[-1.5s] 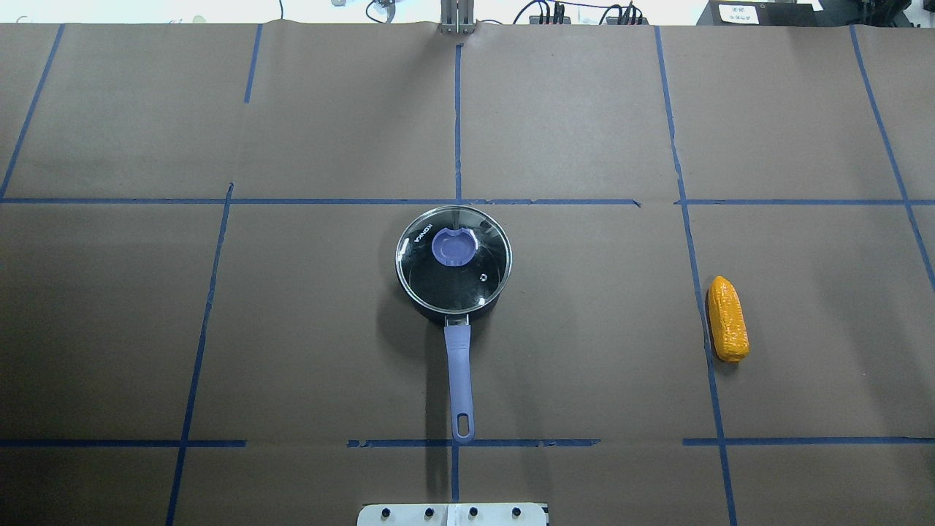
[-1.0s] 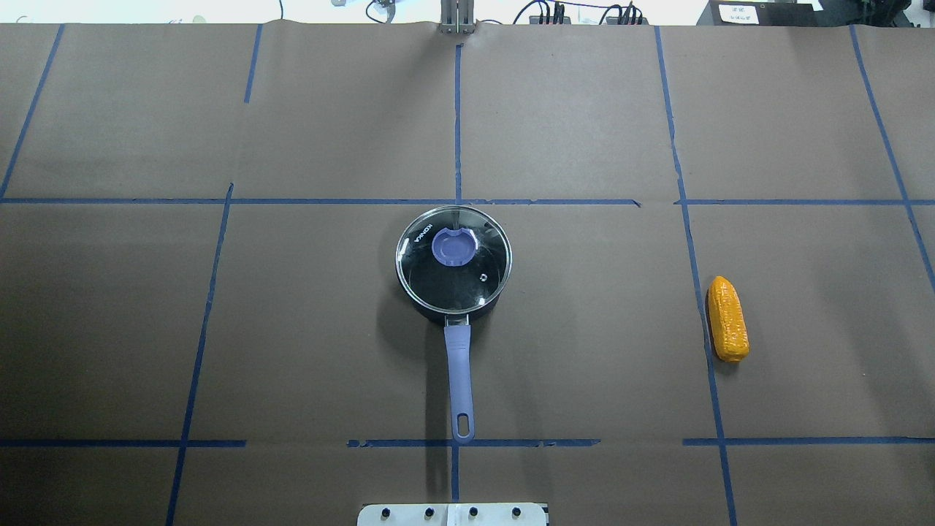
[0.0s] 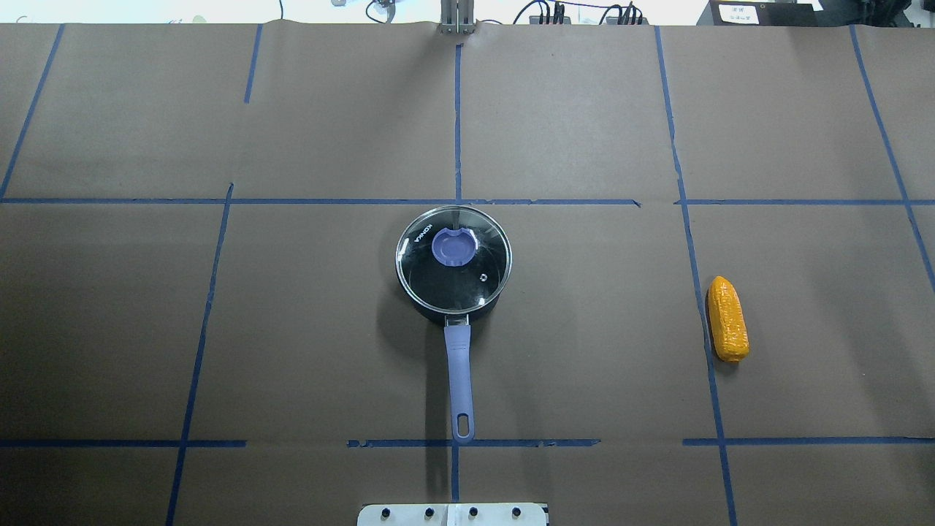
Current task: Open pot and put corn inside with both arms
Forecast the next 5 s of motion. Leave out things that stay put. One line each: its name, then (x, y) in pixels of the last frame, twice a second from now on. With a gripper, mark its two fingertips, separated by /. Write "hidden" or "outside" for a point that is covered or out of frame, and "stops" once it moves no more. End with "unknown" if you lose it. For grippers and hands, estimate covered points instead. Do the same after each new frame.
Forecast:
glass lid with blue knob: (454, 259) (454, 259) (454, 259) (454, 259) (454, 259) (454, 259) (454, 259) (454, 259) (456, 252) (428, 248) (348, 264)
robot's left gripper: outside outside/(52, 231) (202, 271)/(269, 275) (330, 269)/(398, 272) (393, 240)/(456, 241) (415, 236)/(476, 235) (420, 238)/(479, 236) (422, 247)/(476, 244) (434, 248)/(475, 245) (417, 227)/(463, 224) (300, 251)/(345, 253)

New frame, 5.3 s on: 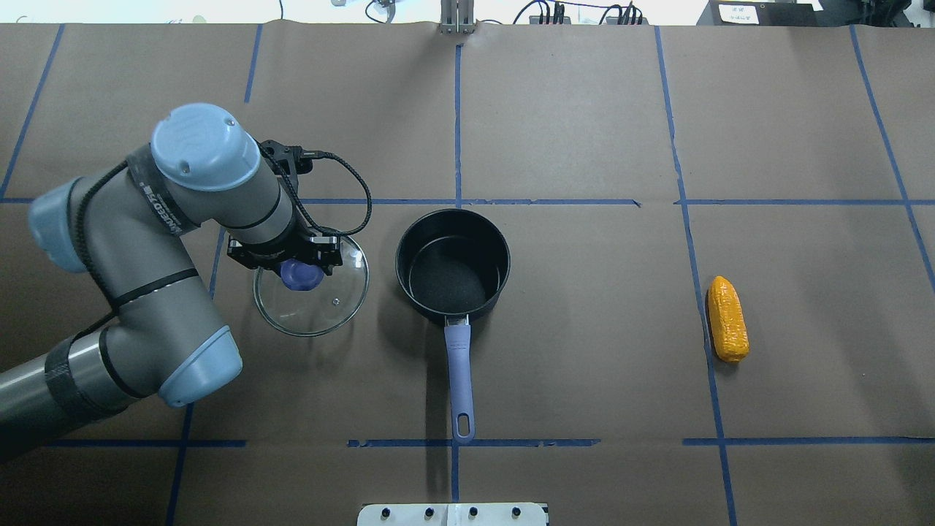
yellow corn cob: (728, 319) (728, 319) (728, 319) (728, 319) (728, 319) (728, 319) (728, 319) (724, 318) (677, 300) (521, 267) (459, 270)
robot's left gripper: (285, 270)/(327, 269) (286, 278)/(325, 274) (275, 284)/(315, 281) (266, 277)/(323, 272) (225, 277)/(287, 272) (174, 287)/(238, 283) (169, 287)/(234, 284) (169, 287)/(234, 283) (164, 280)/(229, 275) (140, 280)/(206, 275) (136, 282)/(203, 276)
robot's right gripper: outside outside outside outside (831, 278)/(888, 280) (729, 301)/(784, 309) (696, 319)/(748, 324) (700, 321)/(733, 325) (666, 307)/(689, 310) (506, 270)/(530, 278) (439, 265)/(463, 274)

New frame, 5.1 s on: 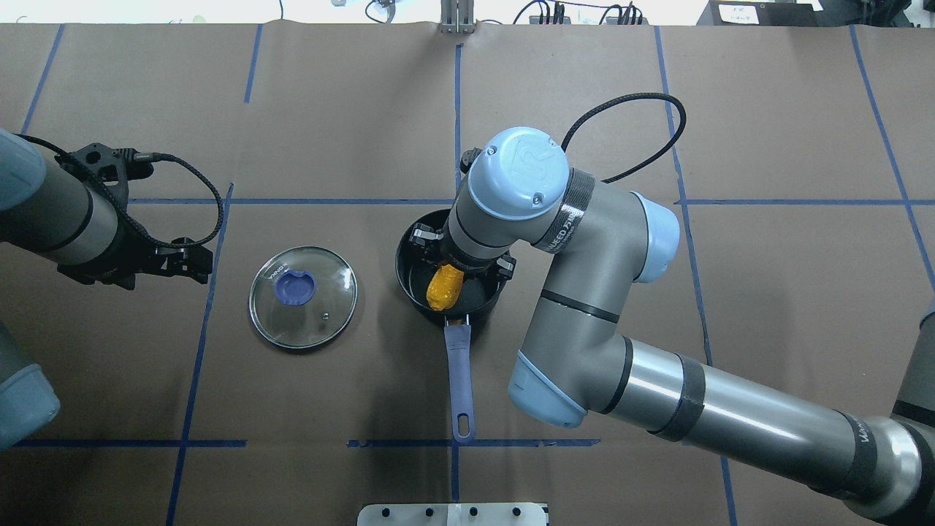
robot's left gripper: (136, 282)/(203, 276) (136, 282)/(203, 276) (133, 282)/(200, 277) (41, 275)/(112, 282) outside outside outside outside outside outside outside
robot's right gripper: (439, 266)/(462, 275) (438, 269)/(461, 277) (430, 254)/(482, 273) (564, 203)/(620, 227) (787, 209)/(845, 219) outside outside outside outside outside outside

